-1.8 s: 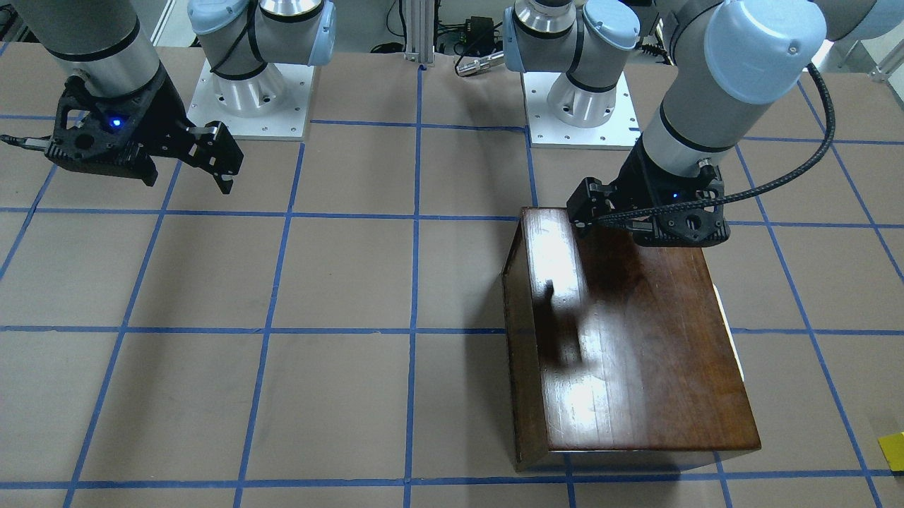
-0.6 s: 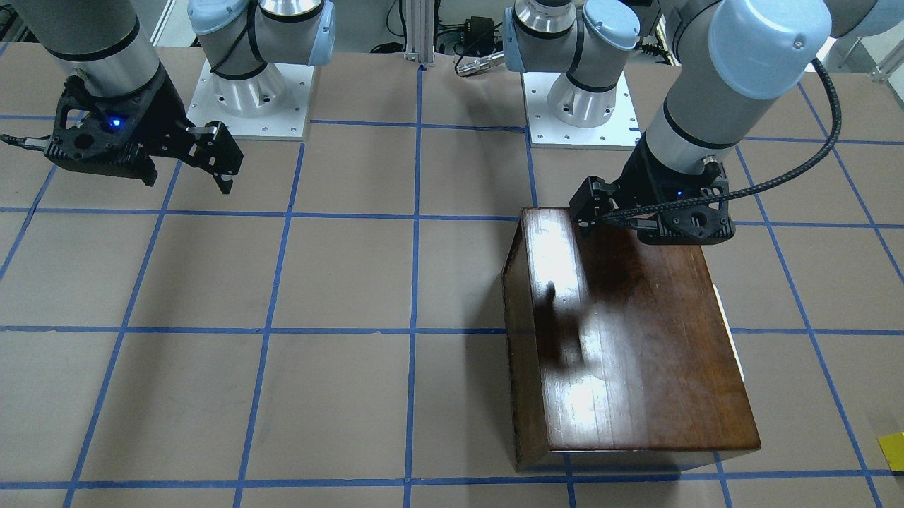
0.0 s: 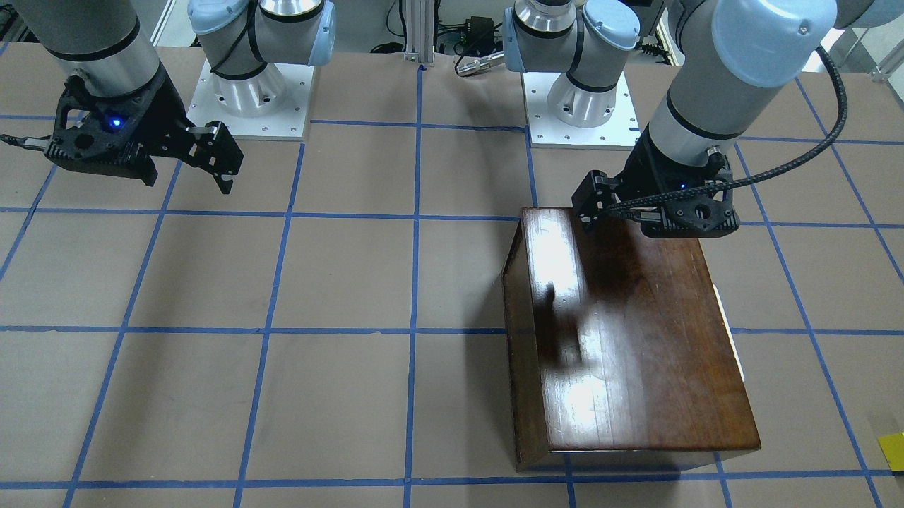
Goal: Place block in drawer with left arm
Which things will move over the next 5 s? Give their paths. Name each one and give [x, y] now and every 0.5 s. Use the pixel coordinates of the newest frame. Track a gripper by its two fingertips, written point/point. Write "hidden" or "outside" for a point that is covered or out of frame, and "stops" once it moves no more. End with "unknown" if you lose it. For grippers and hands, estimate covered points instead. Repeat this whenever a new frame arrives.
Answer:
robot's left gripper: [651, 228]/[587, 229] [651, 226]/[587, 227] [651, 225]/[587, 226] [672, 229]/[609, 232] [716, 239]/[655, 243] [784, 256]/[726, 255] [818, 287]/[762, 280] [813, 323]/[760, 311] [798, 334]/[752, 321] [778, 334]/[736, 324] [768, 332]/[727, 323]

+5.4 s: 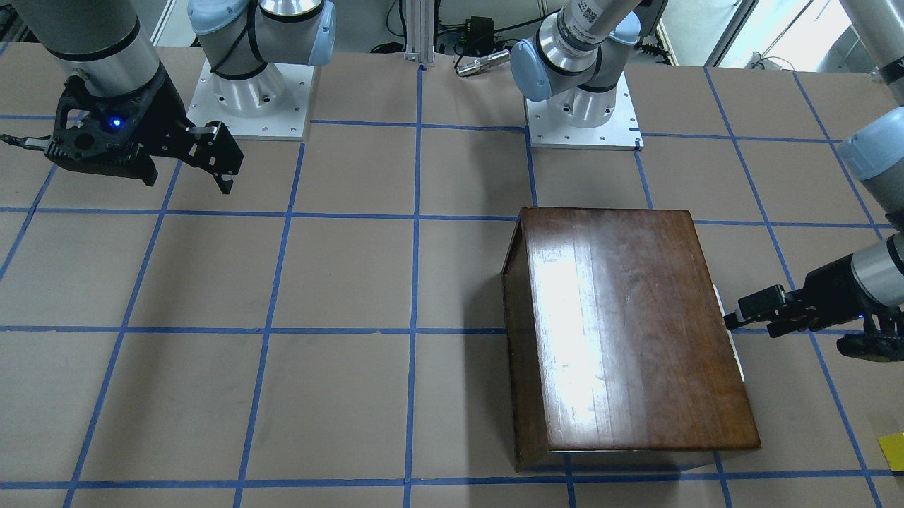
wooden drawer: [655, 337] [655, 337] [656, 337] [658, 337] [660, 337] [663, 337] [667, 337] [670, 337] [674, 337] [677, 337] [681, 337]

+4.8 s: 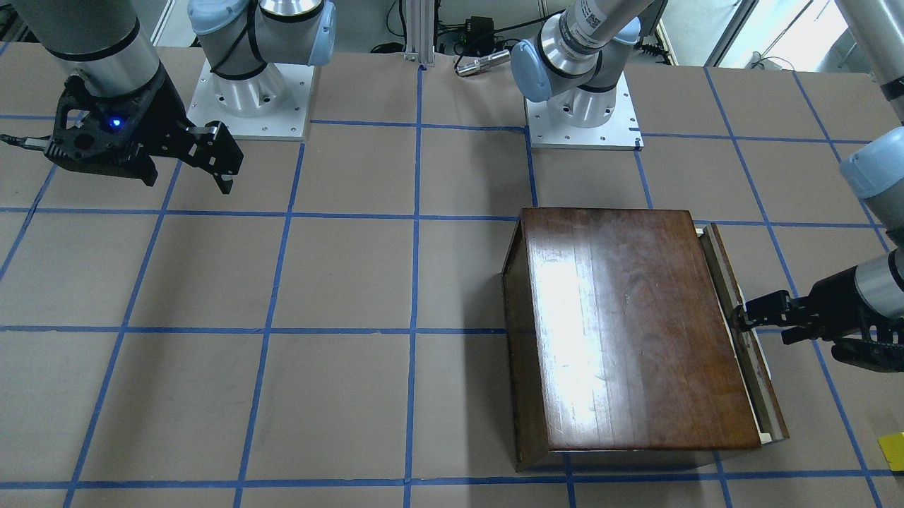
wooden drawer: [679, 337] [685, 337] [691, 337] [697, 337] [703, 337] [708, 337] [714, 337] [720, 337] [726, 337] [732, 337] [736, 337]
robot's left gripper: [780, 338]/[736, 326] [787, 337]/[743, 325] [795, 337]/[752, 325] [796, 338]/[753, 325] [804, 338]/[762, 325] [811, 340]/[768, 327] [821, 345]/[778, 332] [829, 347]/[786, 333] [838, 347]/[794, 332] [850, 350]/[804, 335] [863, 351]/[816, 336]

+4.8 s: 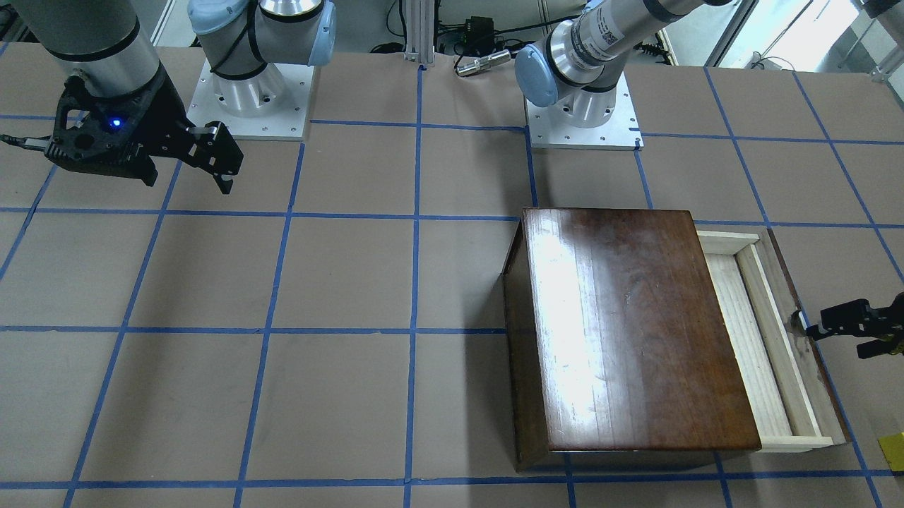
yellow block: [900, 452] [900, 452] [900, 452] [900, 452] [900, 452] [900, 452] [899, 454] hidden hidden hidden [849, 347]
robot's left gripper: [856, 352]/[810, 336] outside/[856, 336] outside outside outside outside/[894, 441] outside/[893, 452] outside outside outside [861, 347]/[828, 343]

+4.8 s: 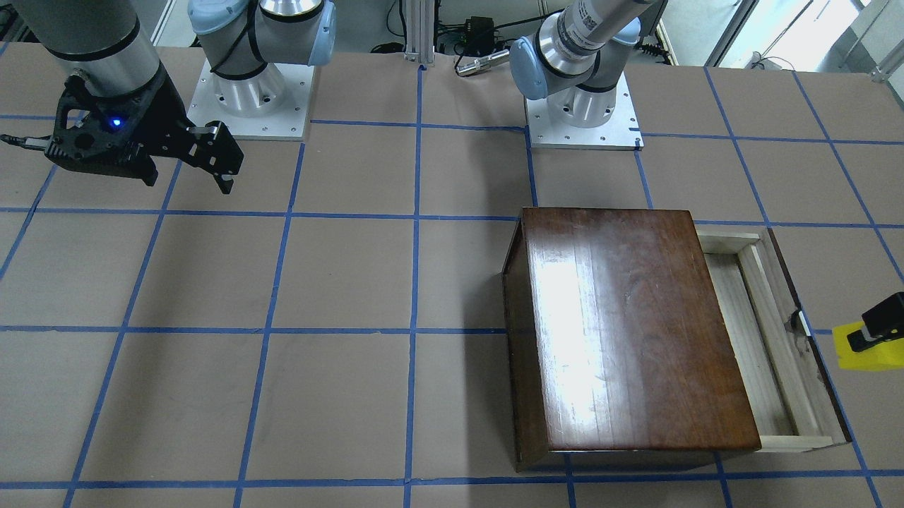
yellow block: [869, 347] [806, 346] [784, 348] [767, 350] [756, 350] stops
robot's left gripper: [886, 349]/[853, 345] [819, 345]/[787, 343] [788, 359]/[758, 357] [773, 352]/[744, 350] [765, 348]/[732, 345] [784, 337]/[734, 332] [811, 319]/[751, 316] [747, 287]/[681, 290] [676, 260]/[611, 262] [641, 240]/[576, 239] [638, 234]/[574, 233]

